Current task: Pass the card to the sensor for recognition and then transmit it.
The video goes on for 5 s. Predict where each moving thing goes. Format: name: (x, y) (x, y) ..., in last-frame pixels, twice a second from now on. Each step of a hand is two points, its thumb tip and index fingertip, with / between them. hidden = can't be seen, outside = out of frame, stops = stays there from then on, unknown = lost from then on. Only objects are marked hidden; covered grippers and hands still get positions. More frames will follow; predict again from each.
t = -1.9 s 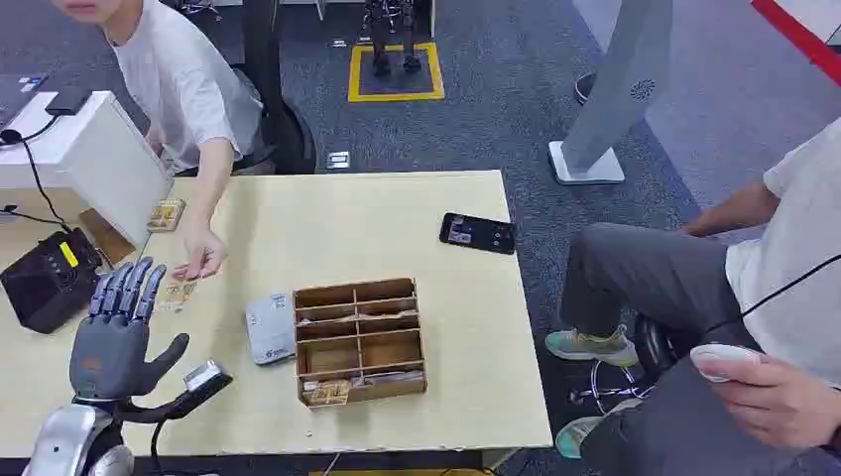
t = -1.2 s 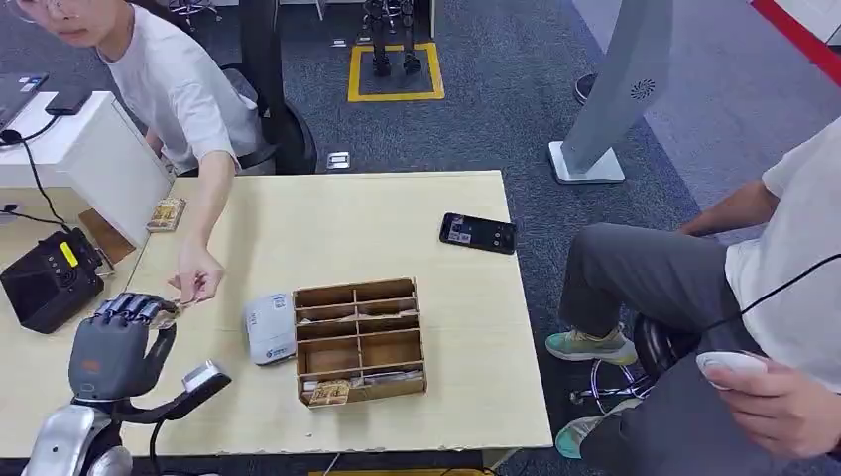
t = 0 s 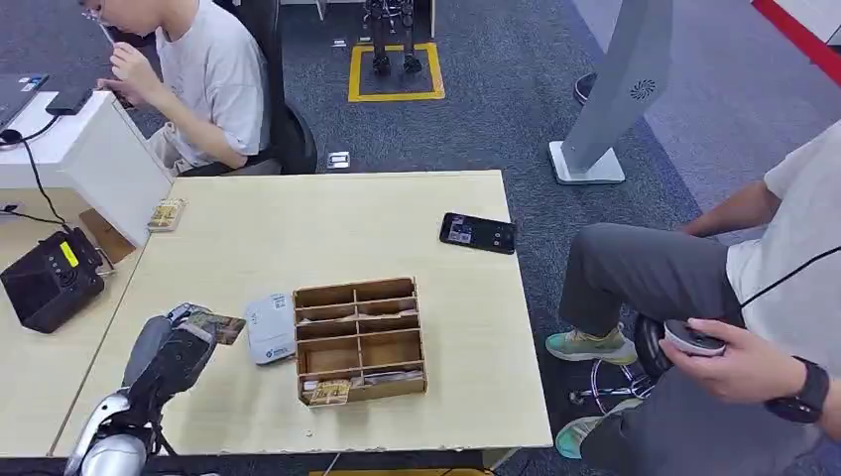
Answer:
yellow printed card: (217, 327) (225, 316) (234, 305) (244, 316) (247, 323) (251, 327) (258, 331) (214, 287) (160, 220) (136, 185) (141, 185)
dark smartphone: (121, 93) (120, 84) (118, 75) (122, 84) (122, 85) (121, 85) (121, 85) (122, 89) hidden (155, 142) (150, 137)
white handheld controller: (694, 338) (670, 341) (645, 345) (639, 347) (628, 345) (662, 337) (702, 323) (692, 293) (642, 270) (615, 266) (624, 276)
robot hand: (208, 330)/(201, 312) (216, 320)/(208, 302) (225, 309)/(214, 292) (234, 317)/(225, 300) (238, 326)/(233, 309) (242, 330)/(238, 313) (248, 333)/(242, 315) (207, 288)/(188, 274) (154, 224)/(129, 208) (135, 190)/(106, 171) (142, 190)/(117, 171)
left person's right-side hand: (113, 63)/(100, 83) (116, 60)/(95, 72) (120, 57)/(89, 60) (126, 50)/(91, 68) (131, 46)/(92, 71) (134, 44)/(93, 71) (135, 42)/(93, 71) (134, 43)/(94, 75) (145, 76)/(124, 78) (164, 164)/(160, 167) (165, 191)/(162, 189)
right person's hand: (690, 322)/(661, 343) (665, 329)/(640, 350) (640, 335)/(619, 358) (633, 337)/(616, 360) (620, 334)/(603, 354) (657, 324)/(631, 344) (700, 308)/(665, 327) (691, 272)/(653, 294) (647, 252)/(607, 271) (626, 252)/(583, 268) (623, 259)/(591, 279)

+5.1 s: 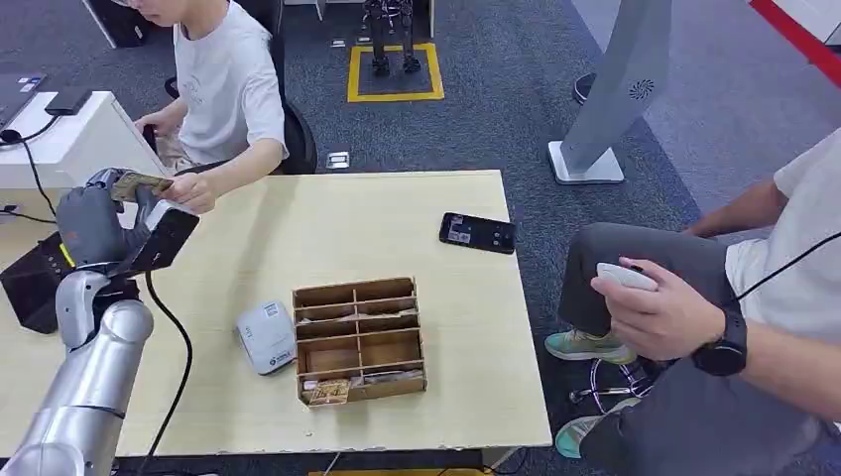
yellow printed card: (142, 185) (152, 200) (164, 209) (162, 219) stops
dark smartphone: (149, 135) (112, 96) (116, 80) (113, 72) (101, 58) (91, 46) (90, 54) (88, 62) (84, 70) stops
white handheld controller: (627, 279) (749, 277) (815, 260) (810, 263) (769, 273) (725, 283) (693, 288) (686, 286) (692, 284) (697, 282) (702, 280)
robot hand: (143, 191)/(120, 172) (160, 204)/(142, 172) (196, 236)/(140, 162) (279, 310)/(253, 229) (311, 340)/(309, 268) (325, 352)/(338, 289) (324, 348)/(340, 286) (321, 342)/(336, 277) (319, 334)/(330, 267) stops
left person's right-side hand: (164, 192)/(162, 187) (175, 201)/(171, 196) (166, 204)/(162, 197) (158, 218)/(149, 213) (155, 220)/(145, 225) (153, 218)/(144, 232) (151, 216)/(141, 229) (150, 215)/(140, 227) (153, 215)/(142, 221) (155, 159)/(144, 156) (156, 66)/(146, 52)
left person's left-side hand: (142, 128)/(134, 125) (114, 83)/(91, 85) (121, 71)/(94, 69) (118, 65)/(90, 63) (108, 51)/(80, 49) (100, 39)/(71, 37) (101, 47)/(70, 46) (94, 57)/(68, 56) stops
right person's hand: (622, 260)/(593, 281) (778, 275)/(710, 275) (805, 251)/(788, 275) (816, 253)/(782, 260) (781, 266)/(740, 266) (737, 278)/(696, 278) (710, 285)/(667, 285) (704, 285)/(659, 284) (709, 282)/(663, 281) (714, 281)/(668, 279) (719, 279)/(673, 278)

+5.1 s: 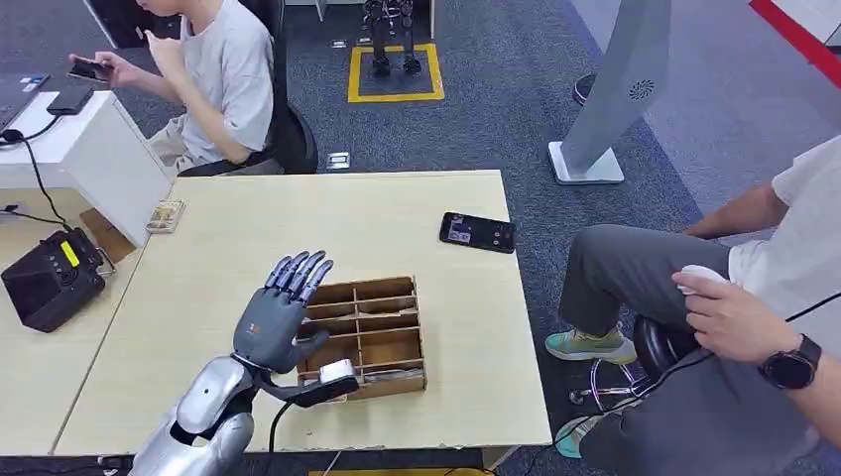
yellow printed card: (319, 317) (319, 317) (319, 317) (319, 317) (319, 317) (318, 316) (315, 315) (284, 282) (216, 209) (154, 151) (163, 178)
dark smartphone: (91, 70) (96, 71) (101, 72) (106, 74) (106, 74) (106, 74) (106, 74) (106, 74) (102, 79) (92, 91) (85, 85)
white handheld controller: (703, 280) (703, 280) (702, 280) (702, 280) (703, 281) (702, 282) (702, 283) hidden hidden (632, 263) (624, 268)
robot hand: (326, 335)/(330, 263) (327, 339)/(332, 265) (329, 342)/(333, 267) (330, 346)/(335, 270) (327, 337)/(334, 277) (323, 327)/(330, 292) (319, 318)/(321, 306) (280, 280)/(282, 265) (194, 198)/(198, 181) (121, 135)/(121, 116) (158, 176)/(158, 156)
left person's right-side hand: (156, 47)/(146, 32) (155, 45)/(144, 30) (155, 42)/(141, 29) (154, 39)/(139, 28) (155, 39)/(141, 26) (155, 39)/(141, 25) (155, 39)/(141, 25) (155, 39)/(141, 25) (151, 45)/(138, 39) (141, 59)/(133, 75) (171, 163)/(177, 175)
left person's left-side hand: (97, 58)/(71, 57) (100, 59)/(73, 58) (103, 60)/(75, 60) (106, 60)/(78, 62) (106, 60)/(78, 61) (106, 60)/(79, 61) (106, 60)/(79, 62) (106, 60)/(79, 62) (103, 66)/(77, 69) (93, 80)/(71, 85) (89, 78)/(66, 84)
right person's hand: (720, 279)/(674, 277) (720, 279)/(674, 278) (720, 280)/(673, 278) (720, 280)/(673, 279) (721, 282)/(675, 281) (721, 283)/(677, 283) (721, 283)/(677, 284) outside outside (652, 260)/(606, 271) (644, 264)/(599, 277)

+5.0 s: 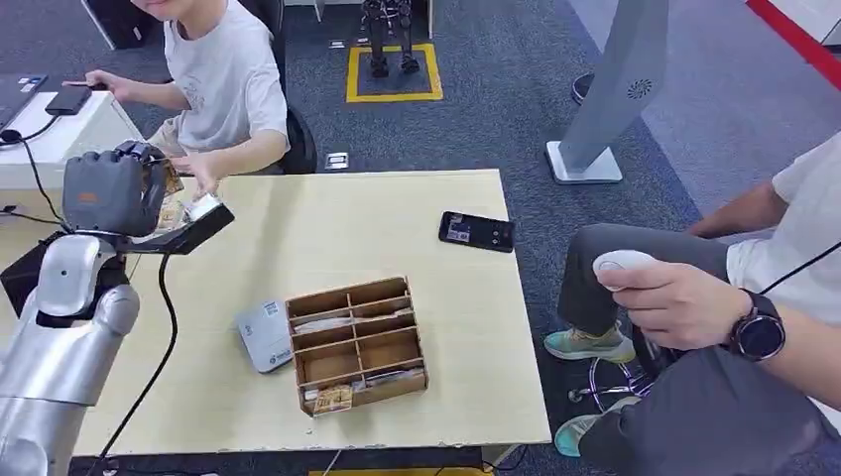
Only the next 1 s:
dark smartphone: (85, 85) (93, 79) (95, 67)
white handheld controller: (624, 268) (664, 268) (761, 435)
robot hand: (158, 176)/(158, 156) (171, 180)/(173, 162) (177, 185)/(160, 122)
left person's right-side hand: (171, 163)/(177, 175) (181, 187)/(171, 200) (176, 202)/(166, 216)
left person's left-side hand: (89, 78)/(66, 84) (92, 64)/(64, 70) (95, 55)/(67, 59)
right person's hand: (644, 264)/(599, 277) (687, 263)/(640, 267) (738, 408)/(745, 447)

